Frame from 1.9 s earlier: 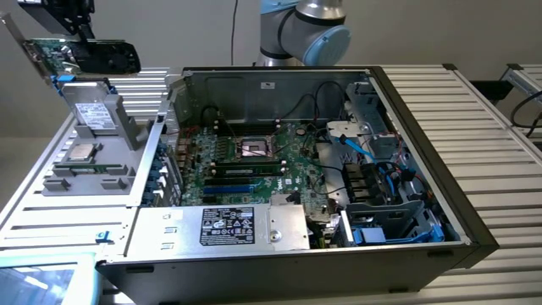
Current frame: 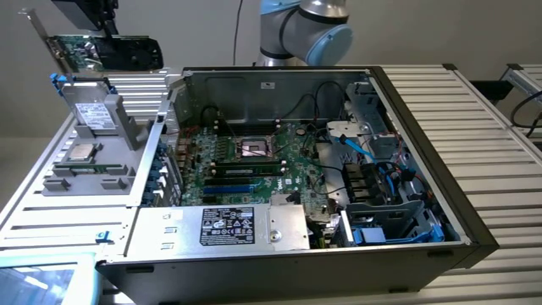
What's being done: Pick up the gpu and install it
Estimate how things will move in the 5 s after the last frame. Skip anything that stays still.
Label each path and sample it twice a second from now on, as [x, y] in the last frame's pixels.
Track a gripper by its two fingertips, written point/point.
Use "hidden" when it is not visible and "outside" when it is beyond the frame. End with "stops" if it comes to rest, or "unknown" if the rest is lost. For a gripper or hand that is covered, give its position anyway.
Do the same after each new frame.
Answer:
green and black graphics card: [104, 53] [119, 53] [133, 53] [147, 52] [162, 52] [176, 52] [191, 51] [205, 51] [220, 51] stops
gripper: [111, 44]/[107, 50] [125, 44]/[121, 50] [139, 44]/[136, 50] [154, 43]/[151, 49] [169, 43]/[166, 49] [184, 42]/[182, 48] [199, 42]/[197, 48] [213, 42]/[212, 48] [228, 42]/[227, 47] stops

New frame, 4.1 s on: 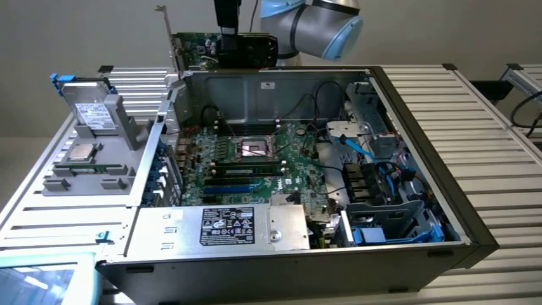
green and black graphics card: [223, 51] [223, 51] [223, 51] [223, 51] [222, 54] [221, 61] [220, 71] [220, 81] [221, 90] [222, 98] [223, 104]
gripper: [230, 42]/[229, 47] [230, 42]/[229, 47] [230, 42]/[229, 47] [230, 42]/[229, 48] [229, 44]/[229, 50] [228, 51]/[227, 57] [228, 60]/[227, 67] [228, 71]/[227, 78] [228, 81]/[228, 88] [229, 89]/[228, 97] [229, 97]/[229, 105]

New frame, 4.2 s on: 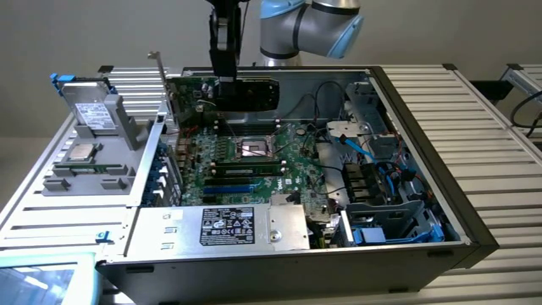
green and black graphics card: [222, 94] [222, 100] [223, 106] [223, 112] [224, 119] [224, 123] [225, 128] [225, 133] [226, 138] [226, 142] [226, 147]
gripper: [229, 84]/[228, 92] [229, 93]/[228, 100] [229, 99]/[229, 107] [230, 105]/[229, 113] [230, 110]/[230, 118] [231, 115]/[230, 123] [231, 120]/[231, 127] [232, 124]/[231, 132] [232, 129]/[231, 137] [232, 134]/[232, 142] [232, 139]/[232, 147]

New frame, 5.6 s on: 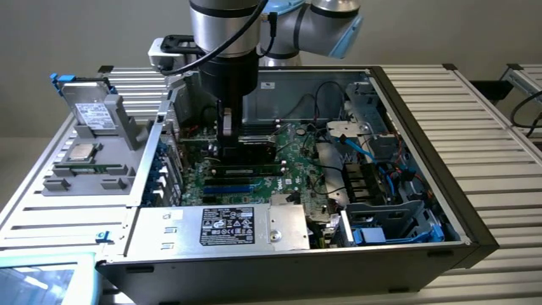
green and black graphics card: [226, 152] [225, 157] [223, 160] [223, 163] [222, 165] [222, 167] [222, 169] stops
gripper: [232, 144]/[231, 152] [231, 148]/[231, 156] [230, 152]/[229, 160] [230, 156]/[229, 164] [230, 159]/[229, 167] [230, 159]/[229, 167] [230, 161]/[229, 169] stops

